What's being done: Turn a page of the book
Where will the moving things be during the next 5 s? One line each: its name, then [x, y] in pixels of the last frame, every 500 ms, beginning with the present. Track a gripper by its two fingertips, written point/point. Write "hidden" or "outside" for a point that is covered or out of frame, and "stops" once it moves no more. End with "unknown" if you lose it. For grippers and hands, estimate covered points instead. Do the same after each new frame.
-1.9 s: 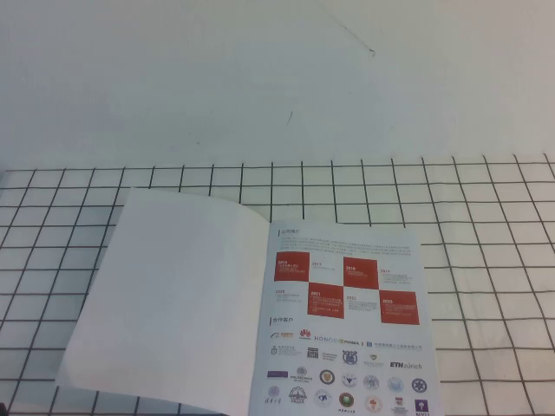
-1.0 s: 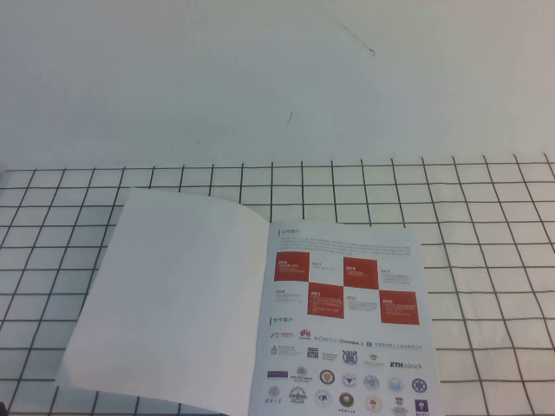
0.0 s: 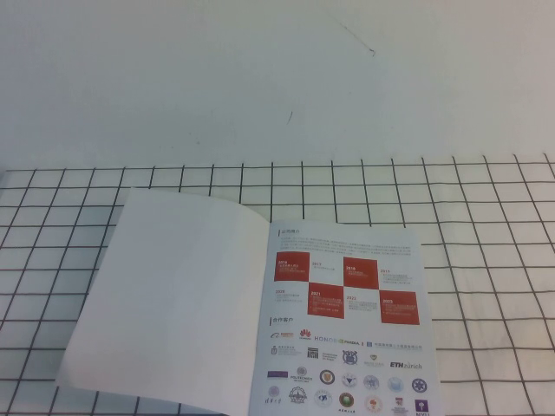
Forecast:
robot's left gripper: outside outside outside outside [65, 233]/[65, 233] [75, 237]/[76, 237] [74, 234]/[74, 234] [149, 240]/[149, 240] [235, 292]/[235, 292] [261, 345]/[261, 345] [259, 361]/[259, 361]
robot's right gripper: outside outside outside outside outside outside outside outside [494, 278]/[494, 278] [423, 289]/[443, 285] [416, 310]/[437, 305]

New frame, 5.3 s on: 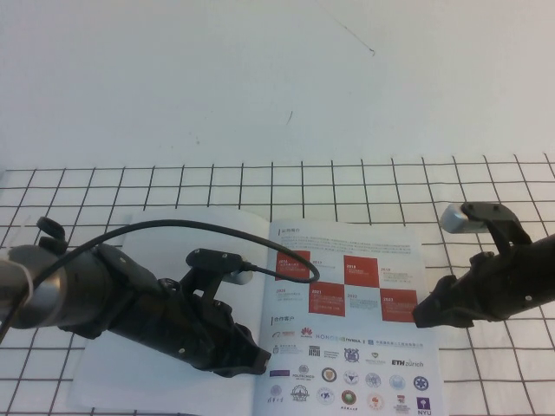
robot's left gripper: [265, 370]/[265, 370] [265, 370]/[265, 370] [265, 370]/[266, 370] [266, 370]/[266, 370] [266, 370]/[266, 370] [266, 370]/[266, 370] [266, 371]/[266, 371] [267, 371]/[267, 371] [271, 335]/[271, 335] [387, 355]/[387, 356] outside
robot's right gripper: [409, 317]/[430, 313] [403, 314]/[425, 308] [399, 316]/[421, 312] [386, 286]/[406, 282] [376, 312]/[395, 309] [348, 296]/[361, 297] [333, 275]/[340, 276] [330, 282]/[334, 280] stops

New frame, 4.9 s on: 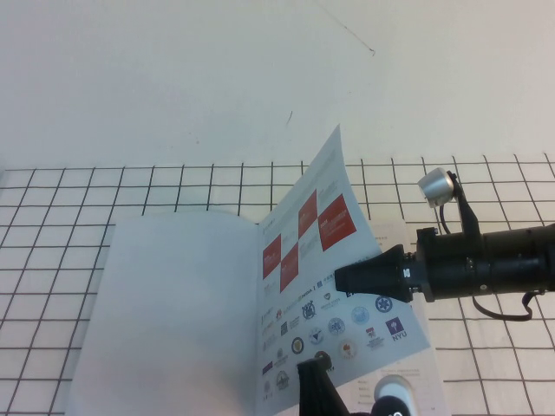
open book with printed pages: [259, 308] [258, 306] [258, 302] [266, 288] [266, 293] [265, 293] [265, 293] [266, 294] [266, 293] [263, 289] [261, 285]
robot's left gripper: outside [358, 395]/[358, 395] [345, 387]/[345, 387] [340, 373]/[340, 373] [375, 392]/[375, 392] [347, 391]/[347, 391] [347, 392]/[347, 392] [346, 389]/[346, 389] [344, 379]/[344, 379] [344, 379]/[344, 379] [342, 363]/[342, 363]
robot's right gripper: [332, 282]/[332, 282] [331, 282]/[331, 282] [331, 281]/[331, 281] [331, 282]/[331, 282] [332, 283]/[332, 283] [333, 293]/[333, 293] [339, 294]/[342, 287] [405, 297]/[414, 286] [444, 342]/[445, 342] [398, 347]/[398, 347] [387, 367]/[387, 367]

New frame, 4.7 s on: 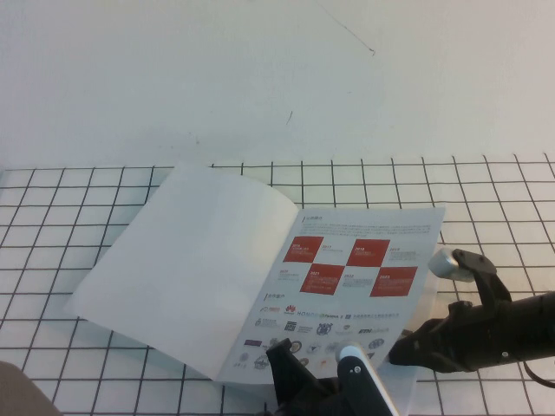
open book with printed pages: [262, 286] [261, 284] [269, 289] [274, 294] [272, 300] [271, 305] [272, 306] [273, 308] [277, 314] stops
robot's left gripper: [343, 379]/[343, 379] [325, 332]/[325, 332] [229, 278]/[229, 278] [208, 311]/[208, 311] [206, 331]/[206, 331] [199, 293]/[199, 293] [194, 302]/[194, 302] [202, 328]/[202, 328] [214, 343]/[214, 343] [228, 374]/[228, 374] [251, 294]/[251, 294]
robot's right gripper: [388, 364]/[388, 364] [386, 366]/[386, 366] [389, 371]/[389, 371] [390, 343]/[390, 343] [391, 326]/[391, 326] [384, 353]/[384, 353] outside outside outside outside [352, 328]/[352, 328]

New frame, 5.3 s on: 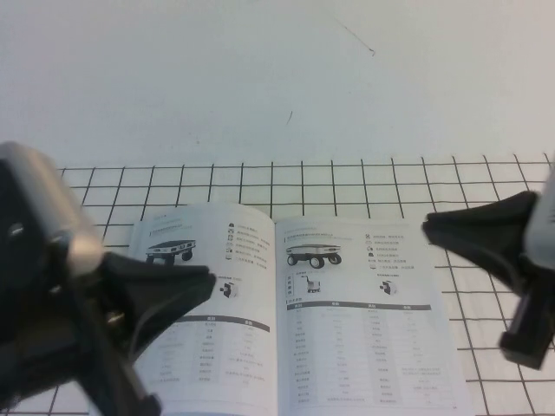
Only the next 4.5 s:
robot's left gripper: [209, 277]/[209, 277] [115, 411]/[115, 411] outside [52, 362]/[52, 362] outside stops
robot's right gripper: [434, 221]/[434, 221] [514, 318]/[514, 318] [510, 358]/[510, 358] [510, 358]/[510, 358] [510, 359]/[510, 359] [510, 359]/[510, 359] [548, 372]/[548, 372] outside outside outside

